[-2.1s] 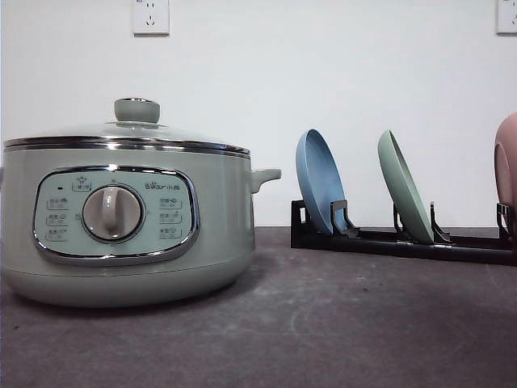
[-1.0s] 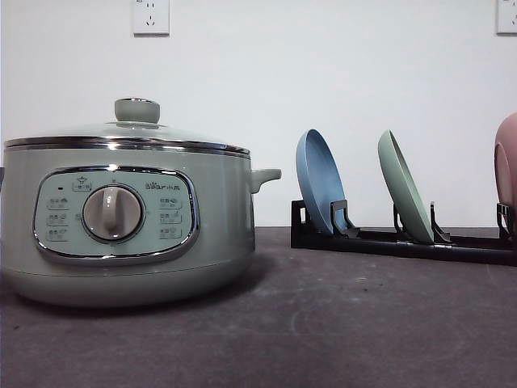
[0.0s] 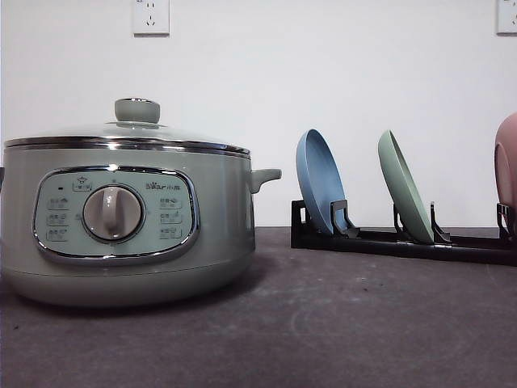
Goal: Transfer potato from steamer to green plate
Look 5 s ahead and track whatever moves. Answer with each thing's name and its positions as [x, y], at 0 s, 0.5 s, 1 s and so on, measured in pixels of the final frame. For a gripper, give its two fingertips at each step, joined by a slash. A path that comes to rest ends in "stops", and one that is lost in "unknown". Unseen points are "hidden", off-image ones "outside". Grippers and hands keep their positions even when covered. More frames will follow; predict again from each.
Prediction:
green plate: [406, 187] [406, 187] [406, 187] [406, 187] [406, 187] [406, 187] [406, 186] [404, 164] [399, 100] [425, 54] [428, 98]
right gripper: outside outside outside [417, 23]/[440, 45] [384, 90]/[418, 110] [366, 141]/[400, 155] [373, 145]/[391, 149] [377, 123]/[386, 122] [379, 52]/[387, 50] outside outside

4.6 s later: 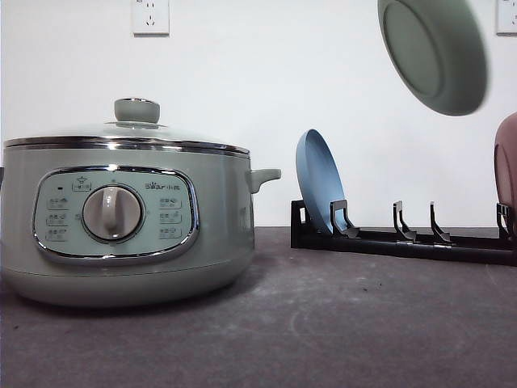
green plate: [432, 46] [426, 117] [420, 188] [415, 241] [409, 291] [406, 317] stops
right gripper: outside outside [387, 207]/[391, 194] [376, 258]/[386, 234] [358, 343]/[378, 300] [318, 285]/[354, 251] [275, 137]/[326, 130] outside outside outside outside

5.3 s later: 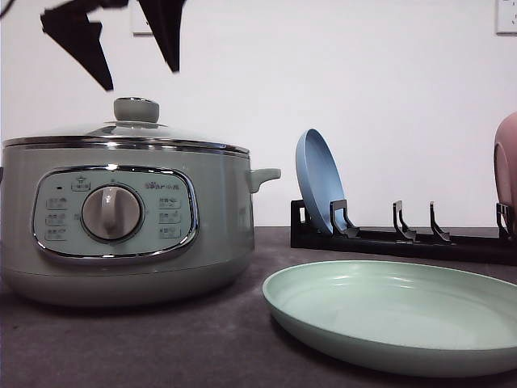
glass steamer lid: [127, 133] [127, 133] [127, 133] [127, 133] [125, 133] [115, 102] [68, 78] [12, 55] [4, 52] stops
left gripper: [110, 90]/[175, 71] [114, 120]/[177, 105] [112, 123]/[166, 118] [117, 122]/[158, 120] [117, 122]/[156, 119] [102, 85]/[142, 81] outside outside outside outside outside
right gripper: outside outside outside outside outside outside outside [283, 0]/[330, 4] [185, 1]/[236, 47] [116, 102]/[180, 130] [106, 168]/[167, 187]

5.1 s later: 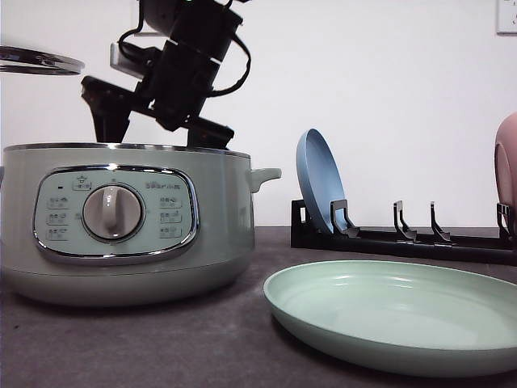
glass steamer lid: [2, 53] [2, 53] [2, 53] [3, 51] [9, 48] [19, 43] [52, 38] [89, 32] [101, 30] [102, 30] [110, 49]
orange-brown potato: hidden hidden hidden [158, 70] [252, 12] hidden [410, 61] [401, 220] [394, 286] [388, 287] [386, 286]
left gripper: outside outside outside outside [0, 26]/[7, 21] [0, 23]/[24, 19] [26, 15]/[71, 12] outside outside outside [87, 32]/[132, 27]
right gripper: [106, 176]/[166, 194] [103, 202]/[149, 217] [107, 202]/[147, 215] [125, 69]/[174, 76] outside outside [360, 68]/[424, 61] [351, 214]/[409, 208] [345, 279]/[397, 275] [335, 241]/[398, 244] [334, 100]/[401, 123]

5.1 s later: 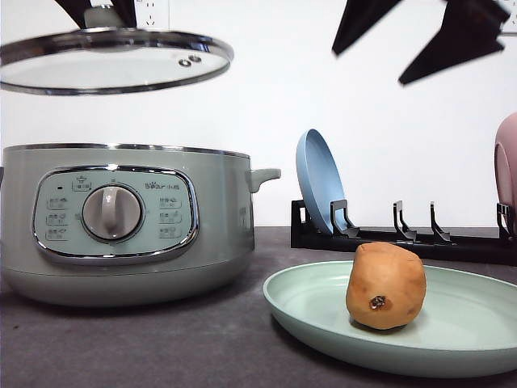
glass steamer lid: [113, 57] [126, 105] [134, 121] [130, 128] stops
left gripper: [87, 32]/[132, 27] [111, 85]/[153, 81] [121, 104]/[162, 101] [118, 114]/[159, 111] [119, 118]/[159, 114] [119, 119]/[160, 117] [118, 95]/[167, 87] [117, 70]/[174, 57] outside outside outside
right gripper: [335, 53]/[402, 82] [364, 1]/[429, 34] [368, 4]/[433, 37] [368, 4]/[432, 37] [368, 5]/[433, 38] [368, 5]/[433, 38] [368, 5]/[433, 38] [368, 4]/[432, 40] [375, 1]/[433, 56] [397, 13]/[432, 59] [410, 33]/[420, 42]

